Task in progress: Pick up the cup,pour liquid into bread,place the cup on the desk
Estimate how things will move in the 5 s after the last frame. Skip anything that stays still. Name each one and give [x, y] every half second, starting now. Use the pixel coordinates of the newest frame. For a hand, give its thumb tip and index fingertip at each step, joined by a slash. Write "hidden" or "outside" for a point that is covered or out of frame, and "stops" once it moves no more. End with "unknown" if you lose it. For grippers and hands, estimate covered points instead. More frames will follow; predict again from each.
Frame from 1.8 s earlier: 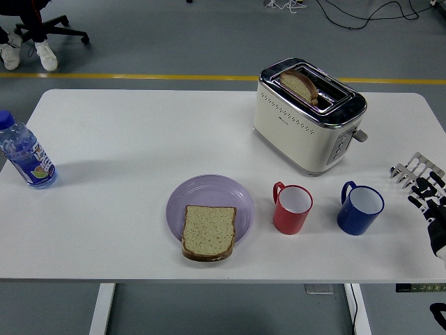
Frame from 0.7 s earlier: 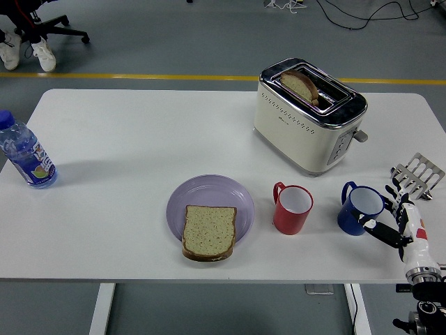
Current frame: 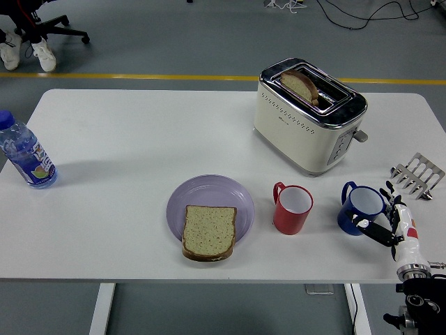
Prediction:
blue mug: [360, 209] [361, 208] [361, 208] [362, 207] [363, 206] [366, 205] [371, 206] [379, 193] [371, 168] [341, 147] [303, 139]
black and white robot hand: [346, 212]/[387, 181] [346, 210]/[385, 181] [343, 208]/[382, 179] [341, 207]/[380, 179] [343, 206]/[377, 180] [347, 203]/[378, 186] [353, 201]/[383, 189] [360, 189]/[391, 176] [350, 167]/[384, 149] [320, 148]/[353, 126] [282, 142]/[313, 115]

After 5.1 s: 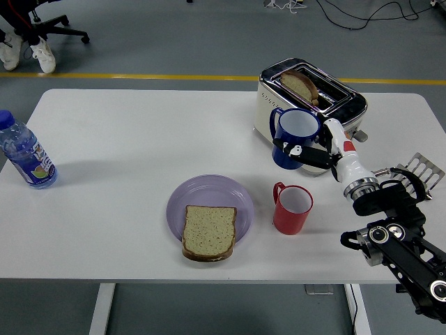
blue mug: [295, 137] [260, 145] [233, 149] [231, 152] [229, 154] [224, 149] [224, 156] [233, 138] [250, 133] [293, 132] [340, 138]
black and white robot hand: [274, 141]/[305, 114] [240, 154]/[265, 121] [215, 169]/[232, 128] [217, 175]/[224, 133] [225, 174]/[212, 137] [227, 167]/[208, 131] [224, 174]/[208, 138] [223, 161]/[222, 119] [233, 150]/[250, 107] [274, 141]/[301, 105] [319, 141]/[352, 113]

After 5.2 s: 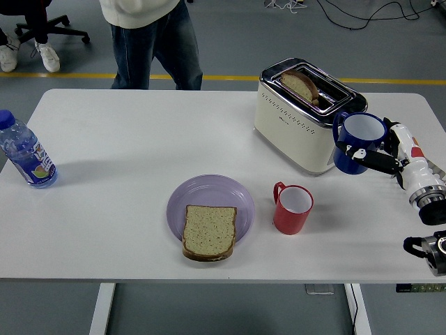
blue mug: [360, 142] [390, 167] [399, 185] [392, 197] [380, 201] [374, 205] [368, 208] [367, 210] [369, 210] stops
black and white robot hand: [337, 144]/[372, 119] [368, 166]/[405, 148] [377, 184]/[413, 169] [371, 195]/[406, 181] [360, 200]/[392, 185] [353, 204]/[385, 188] [349, 208]/[381, 190] [347, 212]/[380, 191] [349, 212]/[383, 185] [352, 211]/[386, 176] [355, 209]/[387, 166]

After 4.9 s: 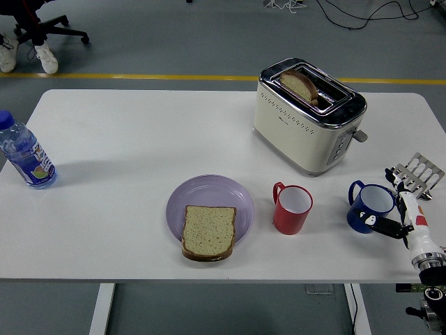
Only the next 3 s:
black and white robot hand: [355, 211]/[387, 170] [355, 197]/[390, 150] [392, 149]/[437, 115] [421, 160]/[442, 145] [431, 170]/[443, 163] [427, 168]/[438, 161] [428, 169]/[439, 161]

